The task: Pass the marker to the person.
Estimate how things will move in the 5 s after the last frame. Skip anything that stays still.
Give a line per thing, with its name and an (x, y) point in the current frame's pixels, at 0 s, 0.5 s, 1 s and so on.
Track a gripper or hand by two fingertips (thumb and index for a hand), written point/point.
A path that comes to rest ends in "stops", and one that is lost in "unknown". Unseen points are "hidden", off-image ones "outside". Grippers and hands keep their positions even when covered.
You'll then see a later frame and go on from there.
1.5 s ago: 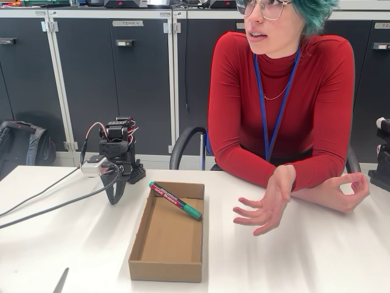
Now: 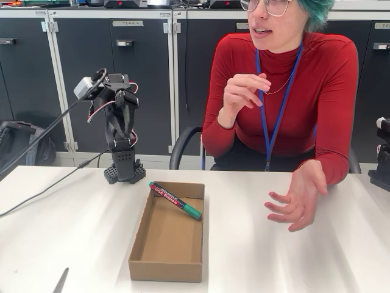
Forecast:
hand on the left: (266, 75)/(271, 85) (283, 78)/(286, 73) (299, 81)/(302, 61) (290, 79)/(285, 50) (242, 68)/(221, 41) (238, 62)/(216, 36) (266, 57)/(272, 56) (189, 55)/(169, 61) (194, 37)/(174, 26) (208, 34)/(194, 18) (290, 150)/(291, 170)
hand on the right: (325, 194)/(269, 193) (328, 197)/(270, 196) (331, 200)/(270, 198) (332, 202)/(271, 200) (333, 204)/(271, 203) (331, 204)/(270, 203) (330, 209)/(269, 207) (338, 196)/(280, 197) (336, 208)/(276, 210) (328, 220)/(269, 220) (338, 220)/(277, 219)
gripper: (131, 138)/(131, 138) (140, 83)/(140, 83) (189, 86)/(189, 86) (202, 142)/(202, 142) (197, 165)/(197, 165) (187, 181)/(187, 181) (183, 184)/(192, 180) (172, 185)/(182, 182) (172, 180)/(182, 177) (163, 189)/(174, 185) (161, 195)/(173, 191)

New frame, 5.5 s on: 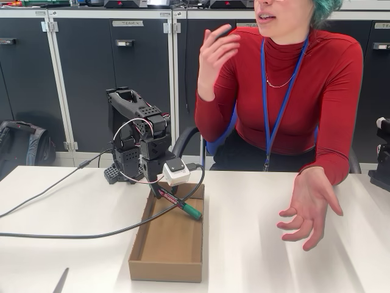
green-capped marker: (175, 200) (175, 203) (173, 206) (171, 209) (169, 212) (167, 215) (165, 217) (165, 217) (169, 194) (178, 162) (187, 129)
hand on the left: (208, 30)/(230, 26) (285, 169)/(286, 179) (285, 167)/(285, 179) (285, 166)/(283, 179) stops
hand on the right: (342, 215)/(279, 214) (340, 220)/(277, 219) (337, 224)/(273, 221) (335, 228)/(269, 222) (333, 230)/(267, 223) (333, 229)/(268, 221) (333, 228)/(269, 220) (334, 226)/(269, 219) (331, 225)/(268, 218) (317, 220)/(257, 212) (303, 215)/(246, 206)
gripper: (161, 200)/(174, 196) (159, 205)/(171, 201) (159, 205)/(167, 202) (160, 204)/(160, 204) (162, 206)/(170, 203) (162, 208)/(173, 204) (155, 215)/(166, 212) (155, 216)/(160, 215) (166, 194)/(171, 192) (175, 160)/(180, 158) (186, 131)/(191, 128)

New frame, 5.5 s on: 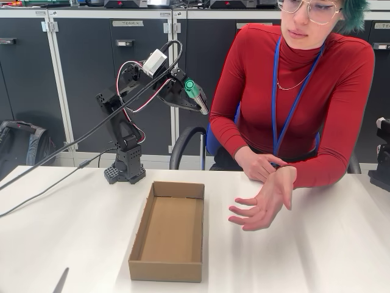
green-capped marker: (196, 96) (212, 124) (225, 149) (232, 162) (240, 175) (245, 177) (246, 178) (244, 180) (272, 211) (350, 204) (295, 161)
hand on the right: (289, 209)/(235, 200) (290, 209)/(235, 199) (289, 210)/(234, 201) (287, 210)/(232, 200) (282, 208)/(228, 198) (269, 205)/(218, 193) (269, 201)/(216, 189) (270, 200)/(217, 187) (254, 201)/(224, 189) (314, 209)/(319, 226) (300, 162)/(296, 175)
gripper: (204, 110)/(207, 105) (221, 131)/(224, 125) (234, 154)/(238, 149) (240, 167)/(243, 162) (248, 171)/(252, 167) (248, 176)/(253, 172) (251, 177)/(255, 173) (249, 178)/(253, 174) (251, 177)/(266, 160) stops

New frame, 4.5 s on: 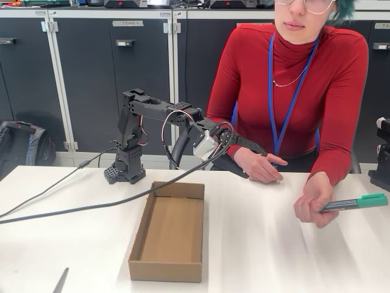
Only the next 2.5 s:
green-capped marker: (350, 204) (295, 161) (250, 145) (253, 161) (244, 172) (185, 176)
hand on the left: (287, 164)/(282, 178) (283, 159)/(282, 171) (250, 139)/(247, 148) (248, 155)/(249, 166) (238, 165)/(237, 173) (181, 164)/(177, 175)
hand on the right: (314, 209)/(319, 226) (300, 162)/(296, 175) (264, 146)/(263, 161) (296, 166)/(290, 176) (311, 169)/(305, 177) (306, 170)/(303, 176)
gripper: (251, 176)/(268, 158) (250, 177)/(267, 159) (240, 178)/(260, 163) (237, 171)/(257, 157) (236, 169)/(256, 154) (236, 168)/(255, 153)

